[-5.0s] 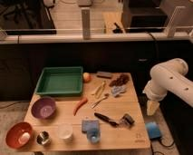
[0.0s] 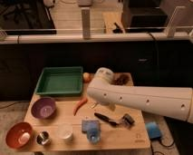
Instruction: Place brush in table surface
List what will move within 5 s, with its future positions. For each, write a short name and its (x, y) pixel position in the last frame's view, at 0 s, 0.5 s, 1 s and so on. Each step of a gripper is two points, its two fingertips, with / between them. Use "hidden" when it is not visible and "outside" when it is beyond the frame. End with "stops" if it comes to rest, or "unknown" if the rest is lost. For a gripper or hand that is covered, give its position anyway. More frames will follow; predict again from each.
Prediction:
robot's right gripper: (112, 109)/(92, 97) (112, 109)/(92, 99) (110, 108)/(90, 100) (109, 108)/(89, 100) (108, 109)/(88, 102) (107, 110)/(87, 103) (107, 113)/(87, 105) (107, 115)/(88, 106) (107, 117)/(89, 108) (107, 119)/(89, 110) (106, 120)/(88, 110)

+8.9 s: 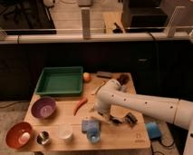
black-handled dish brush: (119, 119) (119, 119) (119, 119) (120, 119) (122, 120) (123, 121) (122, 119) (124, 119) (125, 115) (123, 113) (122, 114)
robot's right gripper: (106, 119)/(88, 110) (110, 115)/(90, 108) (119, 111)/(100, 116) (124, 117)/(108, 127) (120, 118)/(110, 124) (118, 118)/(111, 122) (117, 116)/(112, 120) (116, 115)/(115, 116) (119, 111)/(118, 111) (115, 110)/(114, 110) (115, 110)/(113, 110)

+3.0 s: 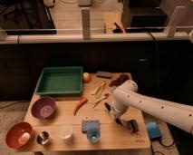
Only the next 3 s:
black-handled dish brush: (122, 119) (124, 119) (125, 115) (123, 113) (122, 114) (122, 119) (123, 125)
robot's right gripper: (117, 116)/(112, 120) (116, 115)/(115, 116) (119, 111)/(118, 111) (115, 110)/(114, 110) (115, 110)/(113, 110) (114, 116)/(113, 116) (120, 120)/(110, 123)

